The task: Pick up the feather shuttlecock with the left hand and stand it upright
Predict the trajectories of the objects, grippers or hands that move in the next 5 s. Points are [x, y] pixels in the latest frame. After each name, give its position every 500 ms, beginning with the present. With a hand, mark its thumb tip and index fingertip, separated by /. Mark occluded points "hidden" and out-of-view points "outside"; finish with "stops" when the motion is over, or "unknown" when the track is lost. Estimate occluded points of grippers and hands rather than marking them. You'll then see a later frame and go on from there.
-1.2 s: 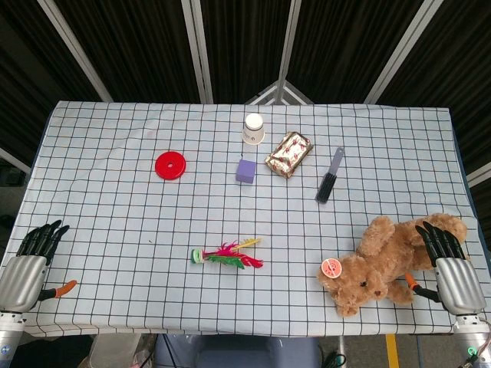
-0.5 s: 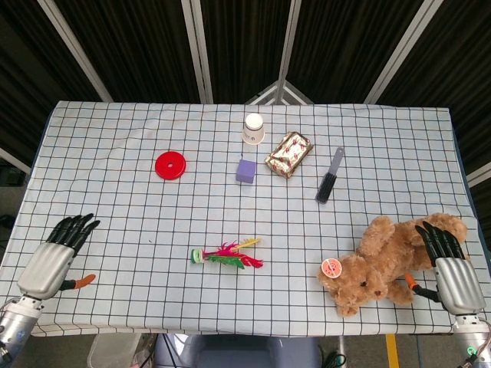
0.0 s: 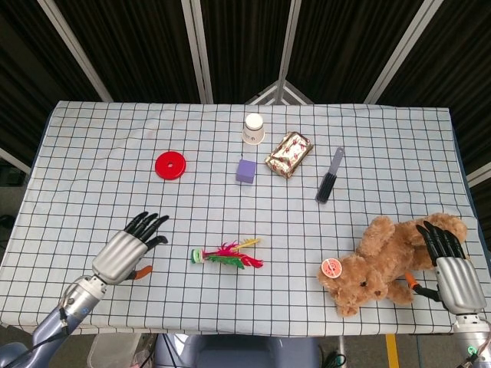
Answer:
colorful feather shuttlecock: [226, 255] [226, 255] [226, 255] [226, 255] [226, 254] [225, 250] [219, 239] [206, 225] [192, 227] [178, 228] [166, 237]
left robot hand: [152, 268]/[167, 241] [207, 267]/[220, 247] [227, 268]/[238, 251] [233, 266]/[239, 255] [232, 263]/[235, 256] [224, 255]/[226, 249] [209, 242]/[210, 235] [196, 236]/[196, 231] [181, 235]/[181, 229] [167, 238]/[167, 232] [151, 250]/[149, 232]

